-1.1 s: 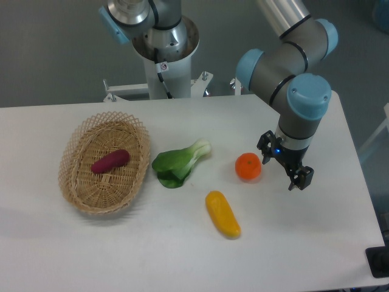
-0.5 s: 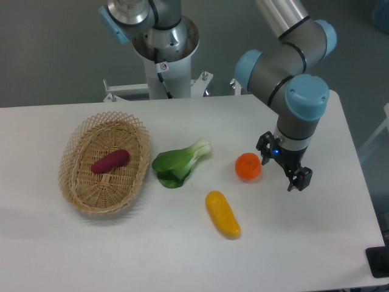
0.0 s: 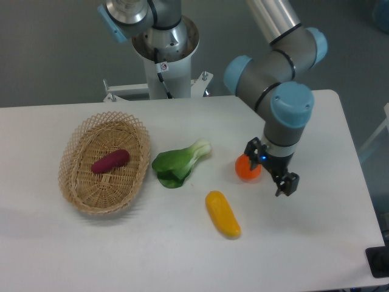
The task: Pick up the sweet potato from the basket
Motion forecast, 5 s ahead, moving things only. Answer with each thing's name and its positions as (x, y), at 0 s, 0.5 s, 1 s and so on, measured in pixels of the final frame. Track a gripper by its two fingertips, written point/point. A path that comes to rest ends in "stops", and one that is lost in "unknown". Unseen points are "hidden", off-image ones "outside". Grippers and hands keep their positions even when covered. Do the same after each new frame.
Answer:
purple sweet potato: (111, 161) (111, 161) (111, 161) (111, 161) (111, 161) (111, 161) (111, 162) (112, 163) (113, 166) (138, 170) (178, 168)
gripper: (279, 195)/(254, 171) (248, 197)/(222, 175) (186, 192)/(162, 170) (137, 172)/(118, 150) (124, 169)/(107, 146) (120, 177)/(103, 155) (120, 176)/(103, 157) (114, 172)/(108, 164) (113, 174)/(108, 168) (141, 176)/(134, 170) (178, 178)/(170, 172)

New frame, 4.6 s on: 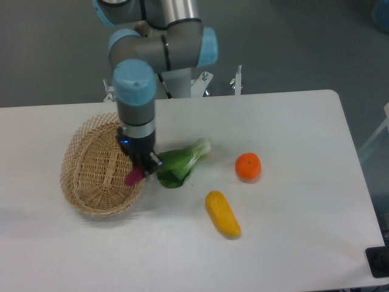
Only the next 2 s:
purple sweet potato: (142, 171) (183, 168) (226, 164) (267, 162) (276, 170)
gripper: (146, 176)/(139, 171) (184, 177)/(176, 172) (224, 164)/(217, 158) (277, 168)/(269, 162) (281, 176)/(272, 170)

